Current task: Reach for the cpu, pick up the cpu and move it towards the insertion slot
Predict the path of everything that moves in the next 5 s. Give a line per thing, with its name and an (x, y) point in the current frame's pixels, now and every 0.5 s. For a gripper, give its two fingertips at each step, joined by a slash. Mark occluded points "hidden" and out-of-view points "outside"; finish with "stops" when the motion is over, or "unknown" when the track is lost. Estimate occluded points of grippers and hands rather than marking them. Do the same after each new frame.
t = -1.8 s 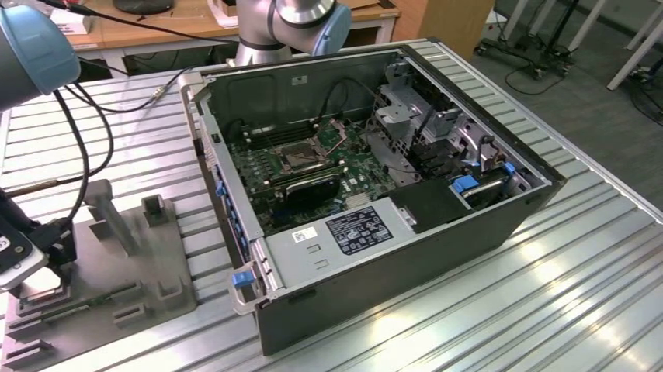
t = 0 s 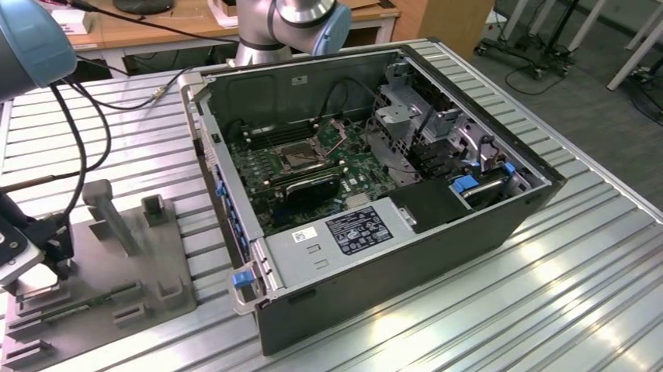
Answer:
gripper: (65, 274)/(25, 287) (64, 273)/(24, 286) (64, 272)/(24, 285) (59, 269)/(17, 283) stops

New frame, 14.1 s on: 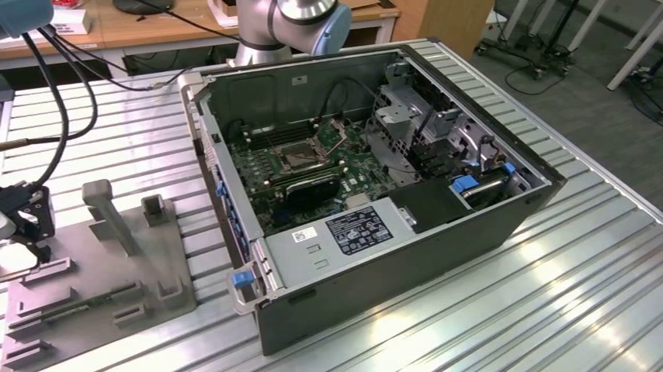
silver square CPU: (15, 259) (13, 258) (12, 257) (11, 255) (9, 254) (7, 252) (6, 251) (5, 250) (3, 248) stops
gripper: (47, 256)/(2, 270) (46, 256)/(1, 269) (44, 254)/outside (43, 252)/outside (41, 251)/outside (39, 249)/outside (38, 249)/outside (38, 248)/outside stops

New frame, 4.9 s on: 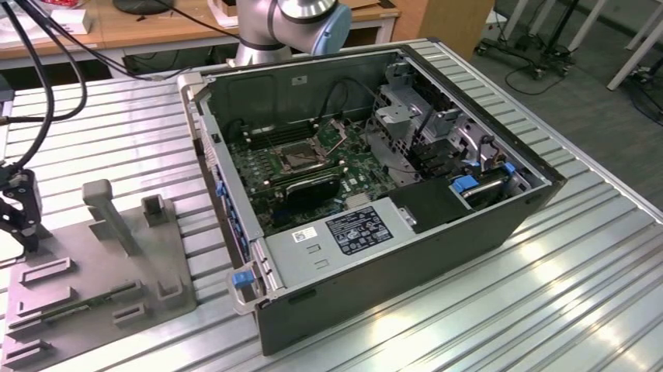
gripper: (34, 245)/outside (33, 244)/outside (32, 243)/outside (31, 243)/outside (30, 242)/outside (29, 240)/outside (27, 238)/outside (25, 237)/outside stops

